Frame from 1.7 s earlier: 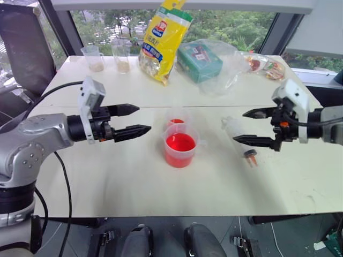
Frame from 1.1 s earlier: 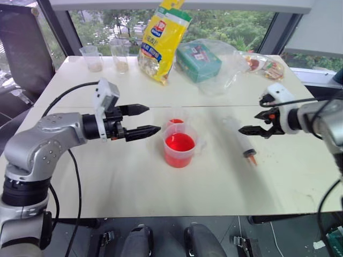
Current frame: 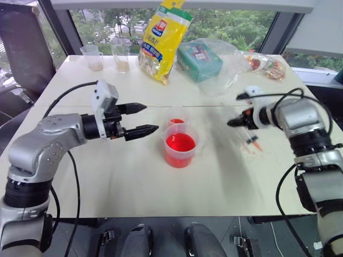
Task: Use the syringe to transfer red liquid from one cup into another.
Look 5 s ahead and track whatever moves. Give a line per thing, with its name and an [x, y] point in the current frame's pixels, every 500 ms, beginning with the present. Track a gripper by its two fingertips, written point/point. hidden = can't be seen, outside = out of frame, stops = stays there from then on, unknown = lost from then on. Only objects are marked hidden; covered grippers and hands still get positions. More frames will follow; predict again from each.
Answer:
clear syringe with orange tip: [241, 125] [199, 83] [181, 113] [177, 126] [177, 125] [179, 124] [181, 124] [180, 120] [180, 118] [176, 119] [175, 110]
left gripper: [147, 107]/[159, 127] [149, 87]/[160, 107] [157, 80]/[168, 99] [163, 81]/[172, 101] [165, 83]/[174, 103] [166, 83]/[175, 104] [181, 98]/[182, 100] [181, 94]/[181, 96] [181, 88]/[181, 91] [164, 85]/[170, 97] [153, 85]/[162, 100]
right gripper: [237, 118]/[227, 124] [200, 72]/[185, 82] [183, 102]/[169, 113] [179, 116]/[166, 127] [180, 116]/[166, 127] [181, 114]/[168, 126] [183, 114]/[169, 125] [183, 112]/[169, 123] [184, 111]/[170, 122] [180, 113]/[166, 125] [179, 105]/[165, 116]

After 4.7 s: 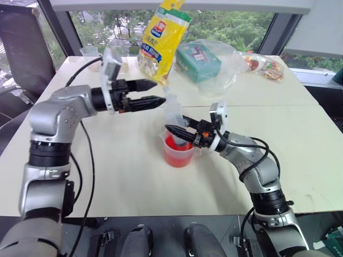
clear syringe with orange tip: [175, 119] [174, 106] [173, 96] [172, 87] [174, 88] [175, 89] [175, 88] [175, 89] [173, 86] [206, 56] [236, 118]
left gripper: [158, 84]/[166, 100] [155, 80]/[165, 95] [161, 68]/[172, 82] [167, 59]/[179, 71] [174, 60]/[180, 65] [177, 61]/[181, 63] [177, 62]/[182, 65] [175, 62]/[185, 70] [154, 64]/[167, 79] [148, 83]/[162, 98] [152, 92]/[166, 108]
right gripper: [178, 114]/[165, 126] [178, 101]/[164, 111] [176, 90]/[163, 99] [175, 82]/[162, 90] [177, 83]/[164, 92] [178, 82]/[165, 91] [178, 80]/[165, 90] [178, 80]/[165, 89] [176, 77]/[162, 86] [210, 46]/[195, 54] [233, 109]/[223, 114]

